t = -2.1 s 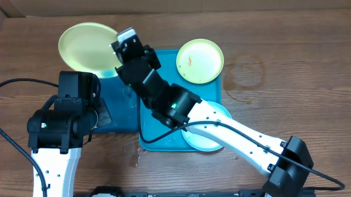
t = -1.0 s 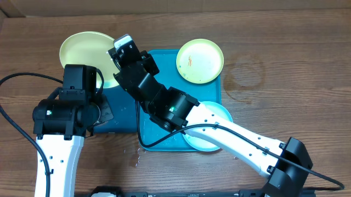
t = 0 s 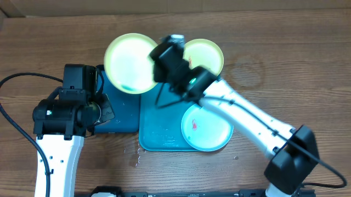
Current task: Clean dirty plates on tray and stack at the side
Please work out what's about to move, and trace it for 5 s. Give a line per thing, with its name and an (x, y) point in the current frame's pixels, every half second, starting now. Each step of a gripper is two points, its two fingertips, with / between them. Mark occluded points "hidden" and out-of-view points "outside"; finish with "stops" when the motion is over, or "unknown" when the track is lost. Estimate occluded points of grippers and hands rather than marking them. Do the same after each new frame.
yellow-green plate: (132, 63) (203, 67) (258, 74) (252, 89) (247, 90) stops
light blue plate: (207, 126) (207, 126) (207, 126) (207, 126) (207, 126) (207, 126) (207, 126) (205, 125) (192, 124) (189, 123) (187, 121)
pink and green sponge: hidden hidden (130, 96) (141, 97) (139, 99) (134, 101) (132, 101) stops
robot's left gripper: (98, 112)/(98, 112) (102, 103)/(102, 103) (132, 100)/(132, 100) (141, 100)/(141, 100) (141, 100)/(141, 100) (132, 103)/(132, 103) stops
robot's right gripper: (166, 64)/(166, 64) (241, 67)/(241, 67) (285, 89)/(285, 89) (270, 103)/(271, 103) (262, 101)/(270, 107) (248, 105)/(258, 110) (229, 123)/(239, 125) (224, 125)/(226, 125) (203, 121)/(206, 121) (208, 119)/(216, 120) (212, 121)/(213, 121)

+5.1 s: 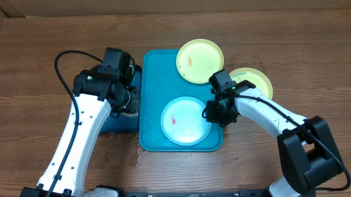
light blue plate: (186, 121) (179, 113) (178, 112) stops
pink and green sponge: (130, 103) (131, 102) (134, 100) (148, 103) (156, 104) (163, 107) (168, 110) (173, 114) (174, 110) (168, 105) (173, 109)
robot's left gripper: (130, 104)/(130, 104) (130, 104)/(131, 104) (136, 102)/(136, 102) (149, 105)/(149, 105) (161, 106)/(161, 106) (162, 105)/(162, 105) (163, 109)/(163, 109) (166, 112)/(167, 112) (177, 106)/(177, 106) (165, 109)/(165, 109) (177, 117)/(177, 117)
robot's right gripper: (211, 120)/(211, 120) (200, 115)/(205, 116) (199, 114)/(204, 115) (199, 113)/(203, 114) (202, 116)/(203, 117) stops

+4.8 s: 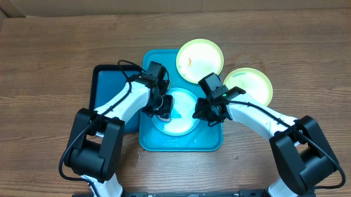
light blue plate: (176, 112) (176, 112) (176, 112) (176, 112) (176, 112) (176, 112) (176, 112) (176, 112) (176, 113) (167, 109) (143, 97)
pink and green sponge: (166, 111) (183, 106) (168, 108) (172, 114) (174, 109) (174, 112) (170, 114) (143, 105) (126, 100) hidden hidden
robot's left gripper: (166, 112)/(166, 112) (186, 110)/(187, 110) (166, 108)/(166, 108) (171, 116)/(171, 116) (176, 109)/(176, 109) (166, 116)/(166, 116) (182, 118)/(182, 118) (163, 99)/(163, 99) (120, 107)/(120, 107) (102, 113)/(102, 113) (97, 119)/(97, 119)
robot's right gripper: (201, 116)/(201, 116) (201, 116)/(201, 116) (201, 116)/(201, 116) (201, 116)/(201, 116) (201, 116)/(201, 116) (201, 116)/(201, 116) (201, 116)/(201, 116) (201, 116)/(201, 116) (200, 115)/(200, 115) (201, 113)/(201, 113) (172, 93)/(172, 93)

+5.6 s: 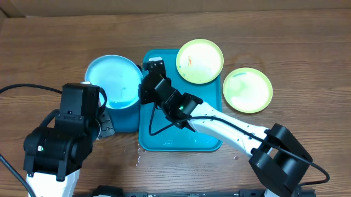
light blue plate: (114, 82) (103, 67) (94, 52) (98, 48) (99, 48) (100, 50) (107, 71) (118, 85) (191, 78) (259, 73) (249, 90)
robot's right gripper: (144, 80)/(144, 80) (135, 58)/(135, 58) (126, 45)/(126, 45) (128, 44)/(128, 44) (128, 44)/(128, 44) (128, 46)/(128, 45) (133, 62)/(133, 62) (145, 80)/(145, 80) (234, 59)/(234, 59) (285, 87)/(285, 88) (270, 100)/(276, 105)

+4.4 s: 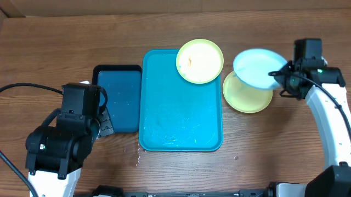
light blue plate: (261, 69) (249, 90) stops
robot's left gripper: (95, 119)/(95, 119) (95, 117)/(95, 117) (97, 116)/(97, 116) (98, 115)/(98, 115) (98, 114)/(98, 114) (98, 113)/(98, 112) (98, 111)/(99, 110) (99, 110)/(99, 110) (99, 108)/(99, 108) stops
robot's right gripper: (286, 82)/(286, 82) (274, 101)/(274, 101) (252, 95)/(270, 111) (231, 94)/(250, 108) stops

